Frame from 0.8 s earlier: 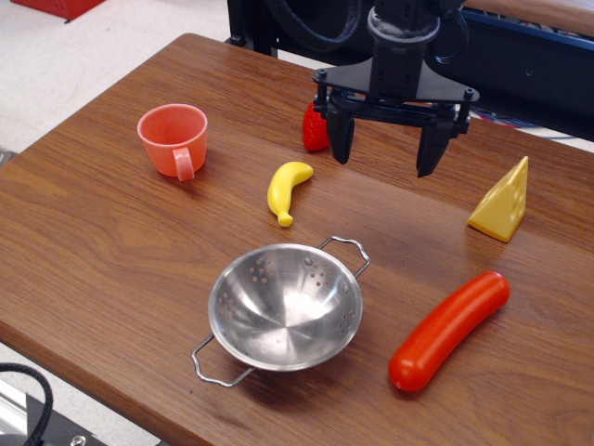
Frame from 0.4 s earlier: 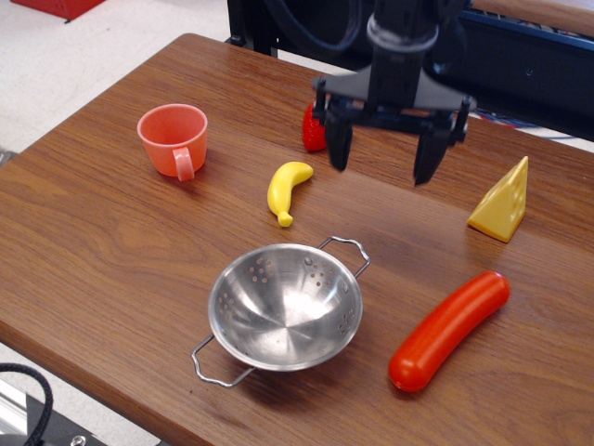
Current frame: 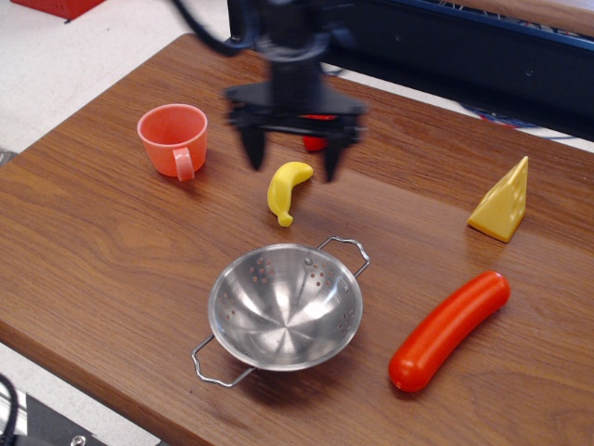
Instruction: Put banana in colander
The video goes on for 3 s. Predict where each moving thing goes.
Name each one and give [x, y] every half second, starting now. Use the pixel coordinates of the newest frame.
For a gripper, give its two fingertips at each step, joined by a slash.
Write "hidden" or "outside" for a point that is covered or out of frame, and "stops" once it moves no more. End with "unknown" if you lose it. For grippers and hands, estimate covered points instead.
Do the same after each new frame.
yellow toy banana: [284, 189] [284, 189] [304, 195] [312, 185] [281, 214] [257, 259] [275, 296]
black robot gripper: [256, 170]/[330, 181] [249, 179]/[316, 190] [278, 196]/[325, 204] [290, 193]/[328, 197] [262, 217]/[301, 224] [238, 249]/[281, 262] [247, 262]/[298, 281]

